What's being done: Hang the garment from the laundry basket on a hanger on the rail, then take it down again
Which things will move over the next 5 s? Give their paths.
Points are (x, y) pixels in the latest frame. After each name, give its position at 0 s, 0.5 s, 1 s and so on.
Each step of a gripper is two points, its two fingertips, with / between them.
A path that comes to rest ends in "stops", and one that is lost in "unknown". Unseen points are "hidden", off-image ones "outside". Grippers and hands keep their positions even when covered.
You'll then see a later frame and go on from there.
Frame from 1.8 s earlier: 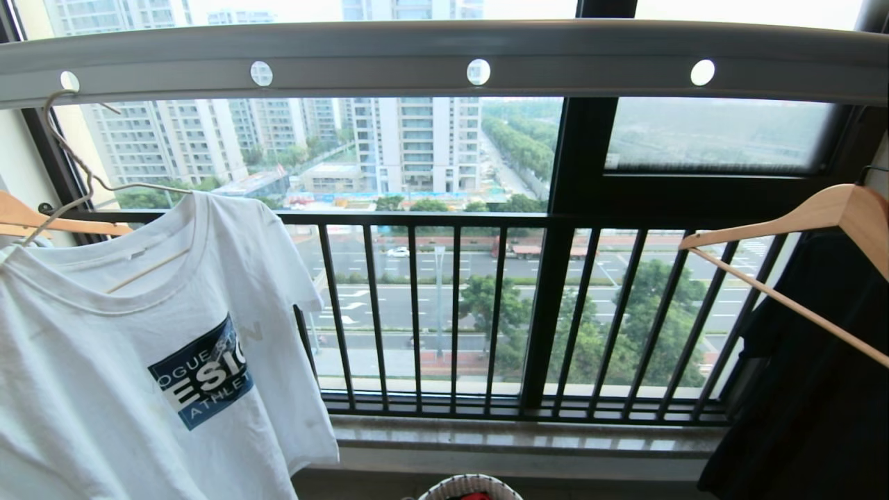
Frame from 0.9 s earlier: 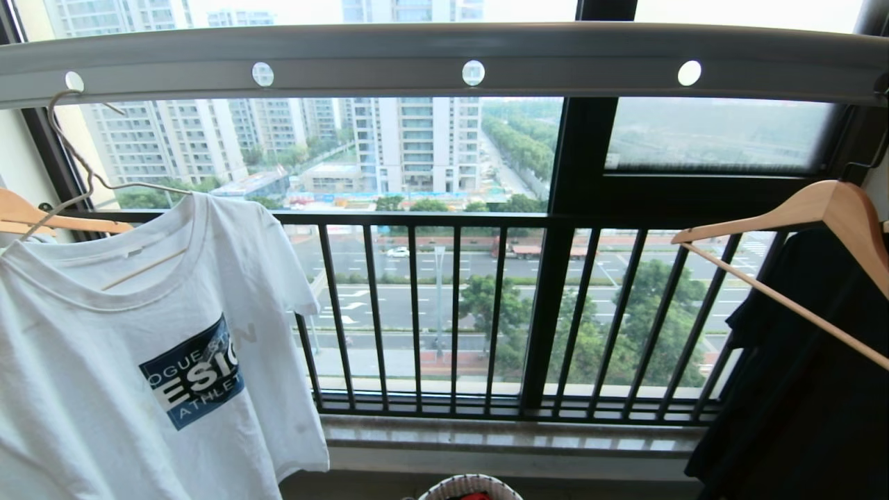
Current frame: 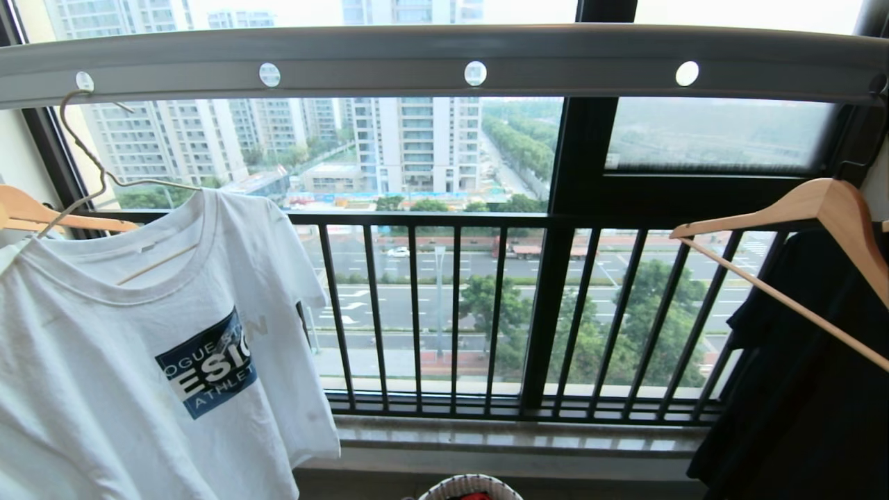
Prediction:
robot's left gripper: outside (1, 112)/(6, 113) (69, 139)/(73, 140) (56, 129)/(60, 130) (9, 142)/(78, 149) (8, 166)/(96, 174) (40, 197)/(114, 197) (75, 203)/(138, 197) (98, 204)/(158, 199) (110, 203)/(151, 200) (133, 203)/(137, 203)

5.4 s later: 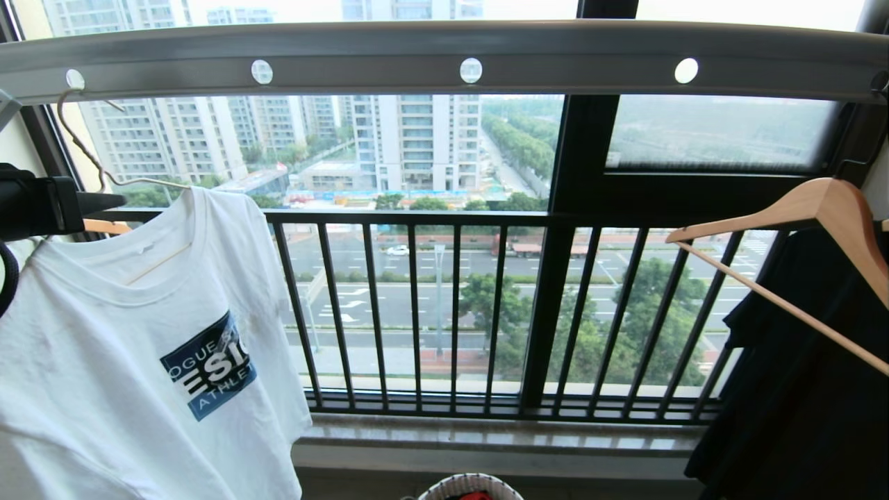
white printed T-shirt: (153, 358) (162, 346) (172, 333) (182, 323) (185, 323) (169, 312) (144, 314) (168, 319) (170, 317) (171, 315) (164, 310)
thin metal wire hanger: (118, 224) (119, 211) (128, 203) (135, 197) (135, 193) (121, 179) (115, 181) (130, 190) (129, 191) (127, 191) (116, 187)
robot's left gripper: (131, 203)/(135, 203) (121, 190)/(125, 190) (133, 195)/(137, 195) (135, 182)/(139, 182) (134, 179)/(138, 179) (122, 166)/(126, 166) (121, 166)/(125, 165) (130, 174)/(134, 174) (133, 185)/(137, 185) (124, 176)/(127, 176) (106, 172)/(110, 172)

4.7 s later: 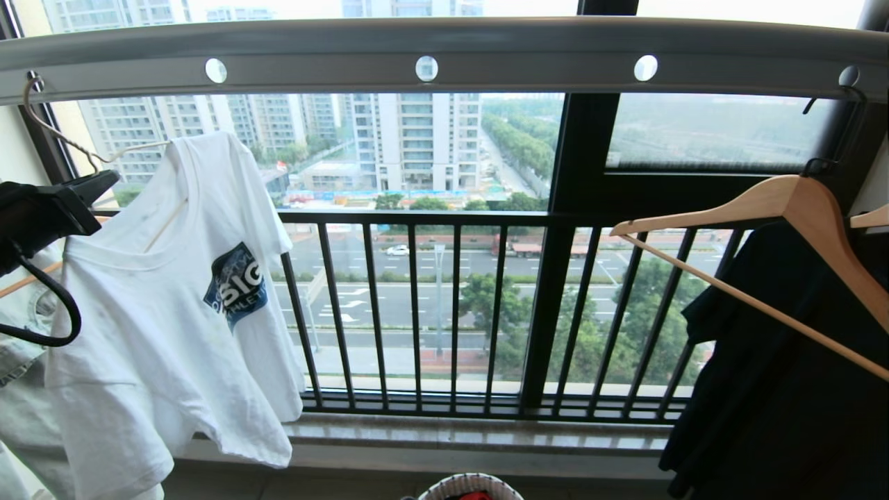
white printed T-shirt: (171, 314) (161, 308) (167, 308) (171, 312) (175, 317) (170, 314) (160, 306) (171, 329) (208, 368) (241, 401) (322, 433)
thin metal wire hanger: (126, 192) (112, 185) (118, 186) (122, 190) (125, 193) (113, 189) (95, 173) (95, 190) (121, 219) (194, 261) (319, 325)
robot's left gripper: (120, 177)/(123, 177) (105, 172)/(109, 172) (109, 172)/(112, 172) (110, 179)/(114, 179) (109, 181)/(113, 182) (99, 179)/(103, 180) (79, 158)/(83, 159) (76, 153)/(77, 153) (101, 169)/(99, 168) (189, 200)/(187, 199) (326, 281)/(328, 282)

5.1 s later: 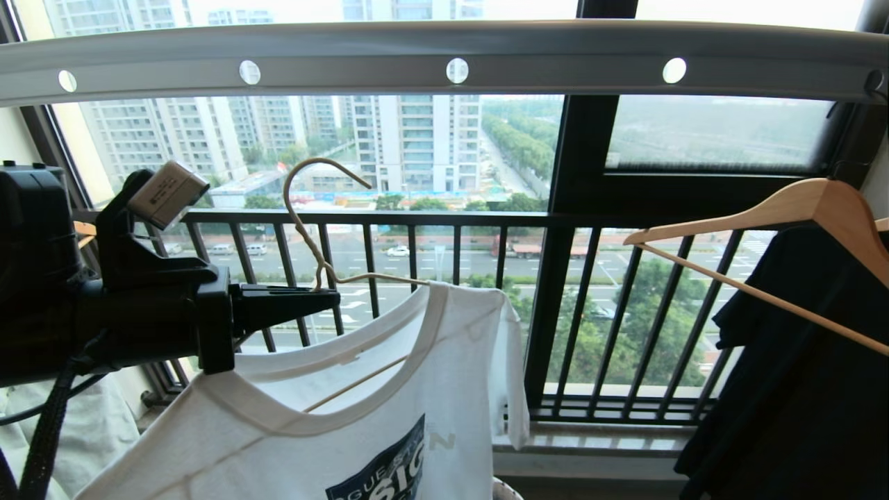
white printed T-shirt: (333, 437) (340, 447) (340, 450) (364, 439) (392, 425) (413, 417) (419, 419) (414, 410) (418, 410) (427, 410) (455, 398)
thin metal wire hanger: (336, 333) (343, 349) (346, 351) (374, 344) (406, 335) (419, 323) (426, 327) (424, 317) (425, 317) (433, 317) (442, 317)
robot's left gripper: (332, 289)/(334, 291) (342, 307)/(344, 309) (345, 310)/(347, 312) (366, 304)/(369, 306) (401, 296)/(404, 297) (420, 285)/(424, 285) (427, 291)/(431, 291) (429, 279)/(433, 279) (427, 277)/(432, 277) (431, 283)/(436, 284) (436, 300)/(440, 301)
robot's right gripper: outside outside outside (658, 204)/(659, 204) (533, 281)/(565, 274) (496, 292)/(557, 278) (483, 297)/(556, 279) (478, 303)/(553, 285) (492, 283)/(569, 268) (520, 267)/(556, 261) (558, 244)/(560, 244)

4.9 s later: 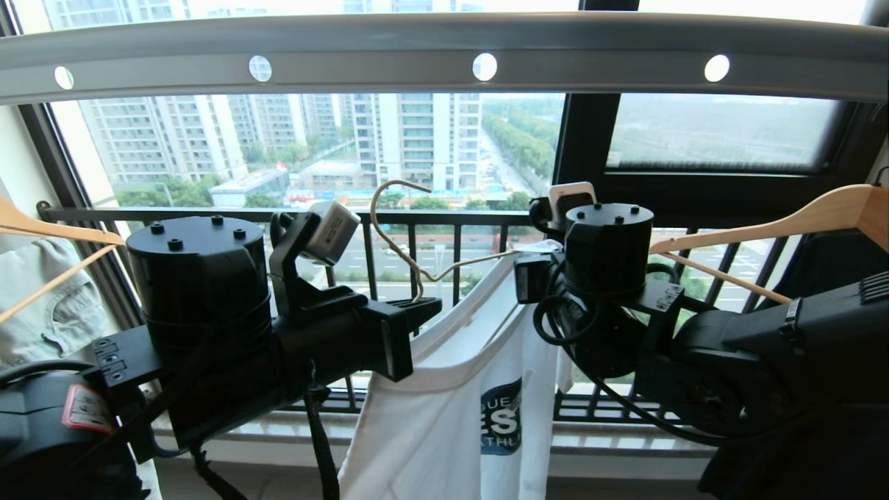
white printed T-shirt: (453, 400) (469, 388) (481, 382) (486, 378) (492, 401) (498, 423) (511, 417) (480, 439) (486, 456) (481, 450) (476, 445)
thin metal wire hanger: (442, 317) (445, 317) (447, 315) (438, 287) (434, 274) (431, 265) (435, 275) (432, 309) (428, 319) (426, 312) (425, 306)
robot's left gripper: (436, 299)/(440, 299) (433, 298)/(437, 299) (436, 305)/(440, 307) (428, 289)/(432, 290) (425, 281)/(429, 282) (426, 254)/(430, 254) (425, 268)/(429, 269) (419, 301)/(423, 302) (416, 307)/(420, 308) (415, 300)/(419, 301) (414, 295)/(418, 296)
robot's right gripper: (552, 248)/(554, 248) (579, 231)/(581, 231) (601, 220)/(602, 220) (602, 227)/(604, 227) (580, 245)/(581, 245) (519, 284)/(521, 283) (507, 293)/(508, 293) (499, 322)/(500, 322) (499, 344)/(504, 342) (488, 363)/(520, 350) (476, 369)/(520, 355)

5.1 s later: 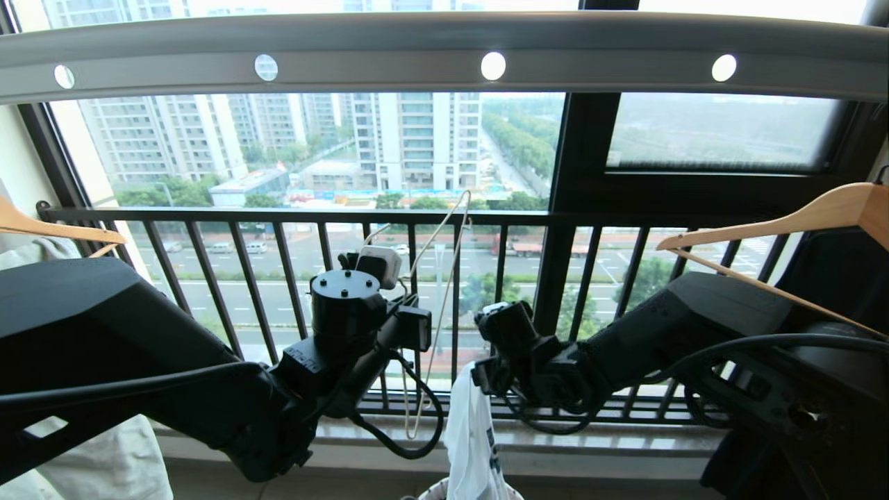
white printed T-shirt: (474, 444) (481, 449) (485, 459) (488, 470) (491, 482) stops
thin metal wire hanger: (425, 304) (418, 290) (407, 294) (395, 303) (382, 311) (324, 348) (274, 360) (211, 336) (126, 297) (52, 263) (21, 250)
robot's left gripper: (413, 294)/(417, 295) (404, 281)/(408, 281) (400, 273)/(404, 273) (397, 289)/(401, 290) (385, 300)/(389, 302) (322, 332)/(326, 334) (277, 346)/(281, 348) (206, 297)/(211, 299) (142, 268)/(148, 270) (31, 231)/(40, 233) (2, 220)/(12, 220)
robot's right gripper: (477, 367)/(523, 353) (490, 367)/(532, 340) (487, 376)/(518, 337) (506, 396)/(550, 362) (521, 398)/(575, 364) (530, 391)/(570, 363) (551, 372)/(552, 371) (545, 373)/(546, 372) (544, 376)/(545, 376) (542, 382)/(543, 382) (541, 386)/(542, 386)

